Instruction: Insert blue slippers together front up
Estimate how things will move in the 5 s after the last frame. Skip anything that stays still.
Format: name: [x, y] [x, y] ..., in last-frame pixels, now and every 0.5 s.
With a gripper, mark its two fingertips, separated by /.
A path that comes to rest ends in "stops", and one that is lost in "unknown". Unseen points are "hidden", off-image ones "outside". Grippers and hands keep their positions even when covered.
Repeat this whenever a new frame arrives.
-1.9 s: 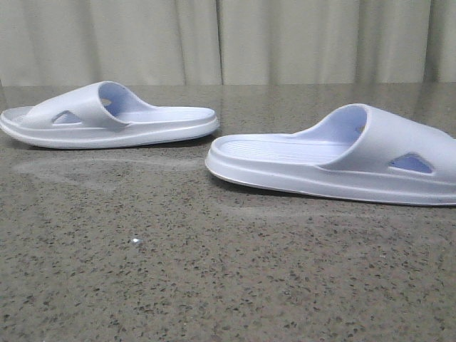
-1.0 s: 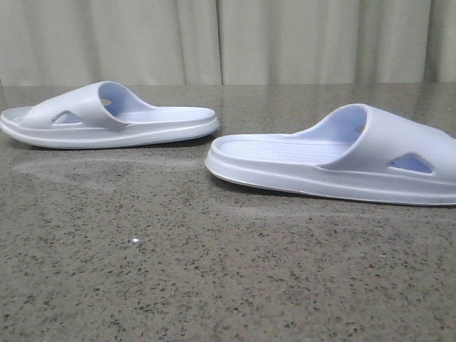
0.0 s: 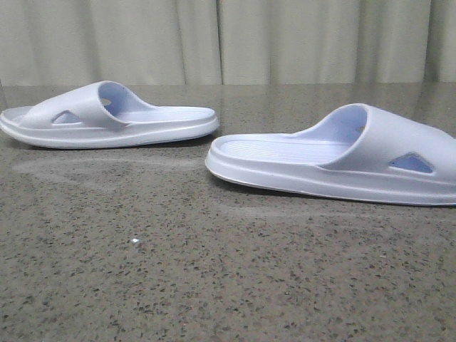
light blue slipper: [109, 120] [109, 120] [109, 120] [109, 120] [109, 120] [109, 120] [109, 120] [109, 120] [109, 120] [113, 118] [99, 93]
light blue slipper: [349, 160] [349, 160] [349, 160] [348, 160] [347, 159] [345, 159] [344, 159] [344, 159] [346, 158] [347, 157] [344, 135]
left gripper: outside outside outside outside outside outside outside [26, 85]/[0, 130] [33, 93]/[5, 131] [36, 102]/[14, 125] outside

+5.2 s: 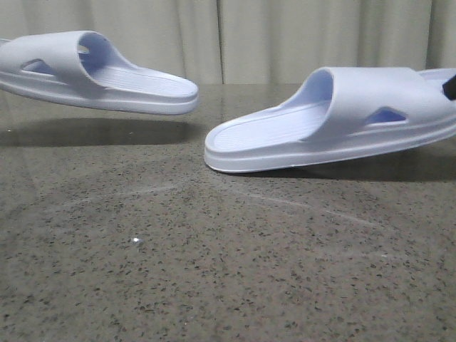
light blue slipper: [88, 77] [73, 63] [118, 37] [115, 49] [113, 61] [113, 70] [134, 108] [133, 124] stops
light blue slipper: [341, 121] [305, 0] [273, 14] [241, 32] [209, 50] [204, 55] [221, 98] [206, 91] stops
left gripper: outside outside [12, 6]/[0, 23] [23, 5]/[8, 22] [33, 5]/[17, 21] [23, 16]/[7, 34] [50, 69]/[33, 83] [32, 36]/[7, 61] outside outside outside
right gripper: [443, 90]/[455, 110] outside [374, 5]/[395, 19] [330, 28]/[351, 40] [287, 50]/[306, 61] [292, 29]/[313, 55] [339, 25]/[348, 53] [349, 14]/[361, 35] outside outside outside

